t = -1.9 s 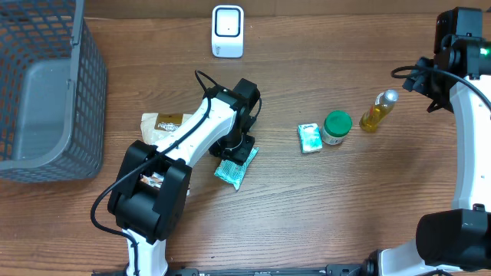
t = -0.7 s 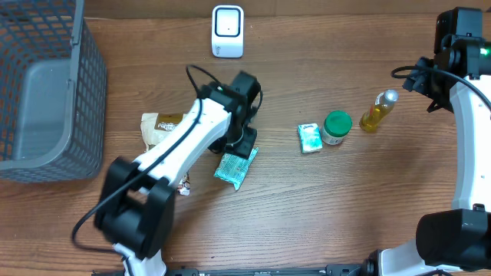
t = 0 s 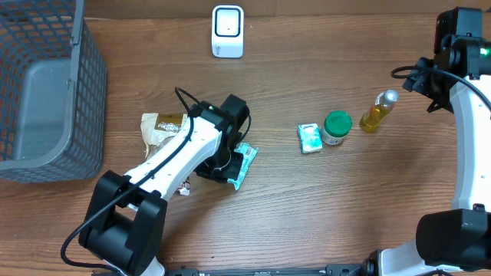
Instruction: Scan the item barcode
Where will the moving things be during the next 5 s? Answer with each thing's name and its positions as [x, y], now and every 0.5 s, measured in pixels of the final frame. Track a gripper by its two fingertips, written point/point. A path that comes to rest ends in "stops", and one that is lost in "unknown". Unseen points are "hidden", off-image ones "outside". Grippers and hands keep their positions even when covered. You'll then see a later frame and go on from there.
teal wipes packet: [236, 166] [237, 165] [242, 158] stops
robot's left gripper: [221, 182]/[223, 182] [221, 187]/[223, 187] [216, 167]/[220, 168] [204, 155]/[207, 155] [217, 168]/[220, 169] [225, 178]/[225, 178] [230, 190]/[230, 190] [227, 187]/[228, 187] [217, 177]/[219, 177] [219, 173]/[224, 173] [235, 180]/[235, 180]

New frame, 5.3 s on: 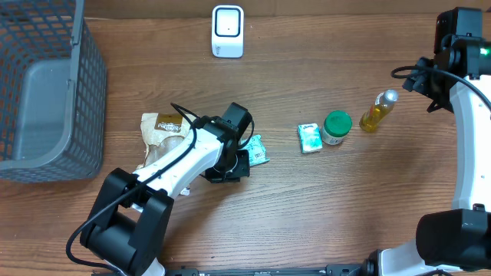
teal wipes packet: [245, 155] [245, 155] [245, 155] [244, 155] [244, 155] [244, 155] [244, 155] [244, 155] [244, 154] [247, 152] [259, 156]
robot's left gripper: [236, 179]/[236, 179] [233, 173]/[233, 173] [237, 173]/[237, 173] [237, 166]/[237, 166] [228, 143]/[245, 145] [216, 137]/[236, 141] [217, 137]/[236, 142] [219, 146]/[238, 151] [231, 152]/[234, 153] [232, 145]/[233, 145] [245, 152]/[245, 152]

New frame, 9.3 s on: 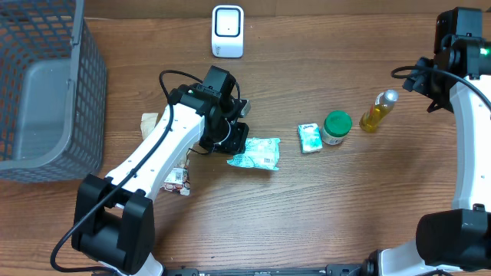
teal wipes packet: [255, 153] [254, 153] [254, 153] [248, 126] [233, 44] hidden hidden hidden hidden hidden [209, 2]
robot's left gripper: [241, 150]/[242, 151] [241, 150]/[241, 150] [241, 150]/[241, 150] [237, 141]/[237, 141] [205, 23]/[205, 23] outside outside outside outside outside outside

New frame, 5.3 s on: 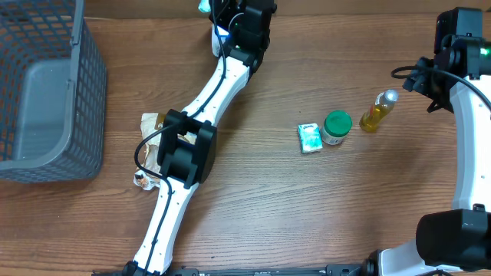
teal wipes packet: [214, 3] [220, 7] hidden [264, 87] [275, 102] [286, 116] [296, 131] [296, 147] [285, 152] stops
robot's left gripper: outside [217, 5]/[217, 5] [237, 14]/[238, 15] [252, 87]/[252, 87] [279, 115]/[279, 115] [285, 119]/[285, 119] [286, 126]/[286, 126] [279, 133]/[297, 137] [257, 118]/[292, 122] [209, 105]/[249, 112] [194, 130]/[230, 139]

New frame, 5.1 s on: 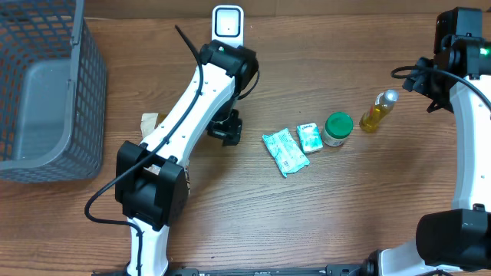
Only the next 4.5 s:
brown and beige snack bag: [167, 153] [167, 153] [167, 153] [167, 153] [167, 153] [167, 153] [182, 156] [204, 151] stops
robot's left gripper: [187, 135]/[222, 144] [144, 139]/[186, 135] [142, 172]/[179, 161] [145, 167]/[182, 158] [140, 163]/[177, 154] [135, 169]/[171, 158] [160, 173]/[191, 164] [182, 163]/[210, 154] [171, 148]/[198, 140] [175, 151]/[200, 142]

